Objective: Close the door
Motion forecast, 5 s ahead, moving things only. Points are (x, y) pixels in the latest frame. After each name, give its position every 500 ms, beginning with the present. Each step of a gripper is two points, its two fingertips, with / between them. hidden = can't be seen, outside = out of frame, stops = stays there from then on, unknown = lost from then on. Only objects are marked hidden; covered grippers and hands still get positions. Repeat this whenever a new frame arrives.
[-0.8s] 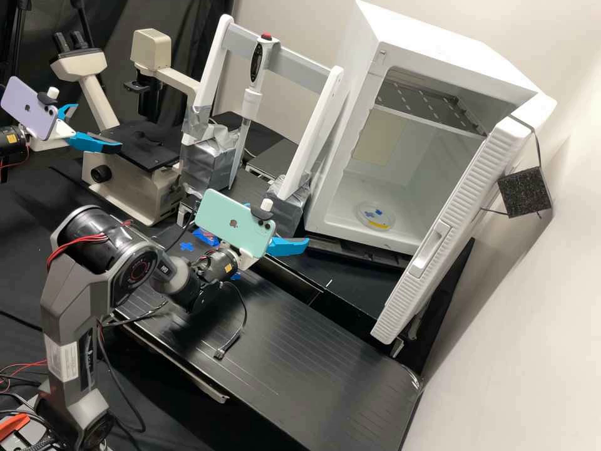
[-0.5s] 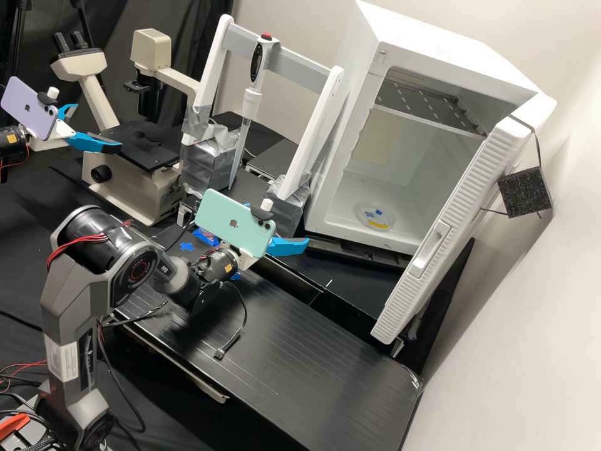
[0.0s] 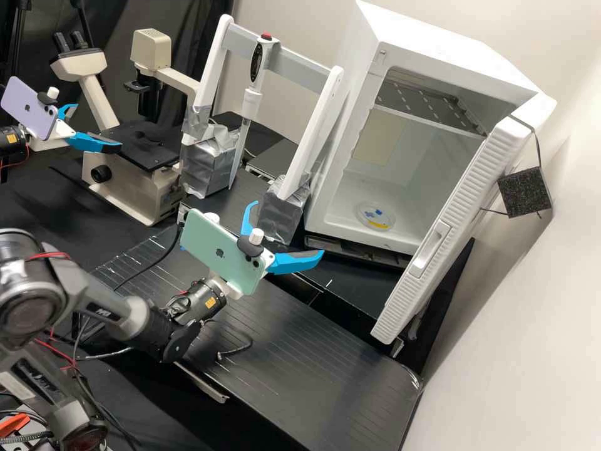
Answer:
white incubator door: (465, 214) (465, 214) (464, 214) (464, 214) (460, 210) (455, 206) (462, 211) (465, 214) (460, 210) (454, 206) (440, 189)
robot's right gripper: (320, 258)/(244, 203) (383, 300)/(312, 214) (428, 313)/(360, 227) (424, 309)/(359, 228) (404, 300)/(336, 219) (380, 256)/(302, 185) (409, 328)/(342, 233) (429, 325)/(362, 239) (438, 305)/(367, 225) (416, 287)/(343, 210) (374, 231)/(289, 175)

